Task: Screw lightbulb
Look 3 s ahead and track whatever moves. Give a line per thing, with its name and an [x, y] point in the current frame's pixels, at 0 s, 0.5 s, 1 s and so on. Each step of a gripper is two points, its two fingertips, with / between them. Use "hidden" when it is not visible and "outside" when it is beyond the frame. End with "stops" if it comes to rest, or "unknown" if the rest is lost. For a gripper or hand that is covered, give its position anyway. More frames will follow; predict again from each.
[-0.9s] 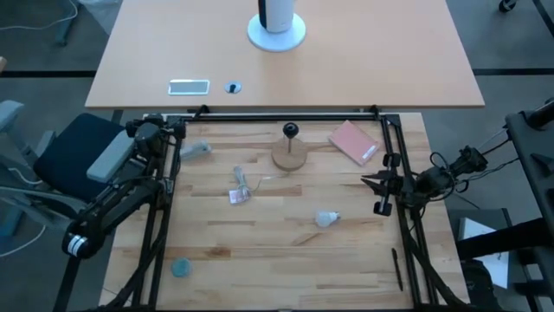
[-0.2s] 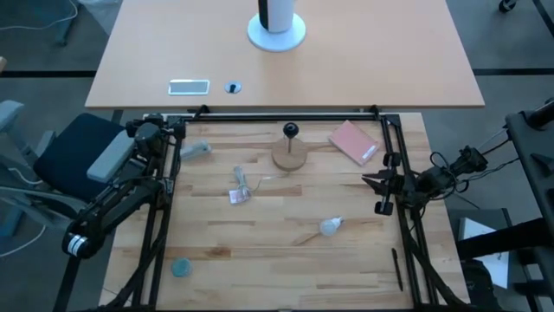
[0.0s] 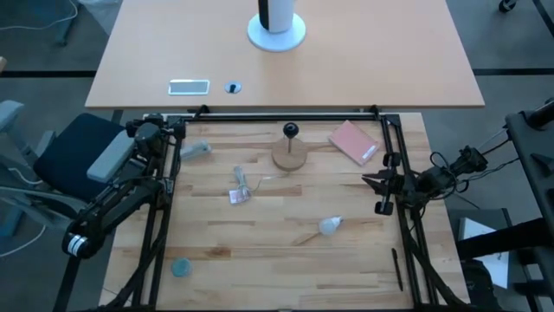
robot's right gripper: [362, 178]/[362, 176] [351, 180]/[352, 177] stops

